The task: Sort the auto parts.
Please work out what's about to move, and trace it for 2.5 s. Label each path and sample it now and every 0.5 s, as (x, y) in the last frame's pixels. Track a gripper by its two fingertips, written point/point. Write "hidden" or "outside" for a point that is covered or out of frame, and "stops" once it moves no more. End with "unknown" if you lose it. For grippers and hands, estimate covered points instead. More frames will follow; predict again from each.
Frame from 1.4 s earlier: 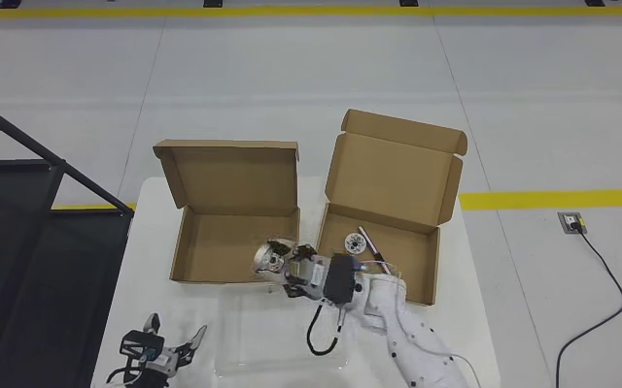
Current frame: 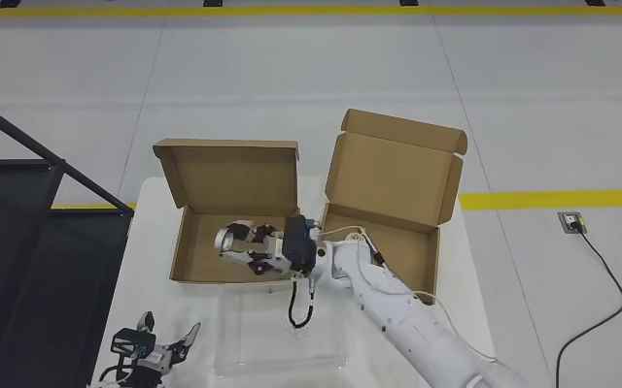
silver metal ring: (224, 240) (221, 232) (220, 225) stops
robot's left gripper: (142, 314)/(201, 326) (133, 317)/(192, 326) (137, 315)/(196, 326) (136, 317)/(196, 327) (135, 318)/(195, 328) (129, 316)/(190, 326)
robot's right gripper: (221, 253)/(226, 234) (206, 253)/(212, 241) (210, 249)/(210, 249) (213, 250)/(213, 250) (202, 259)/(203, 258) (259, 301)/(288, 235)

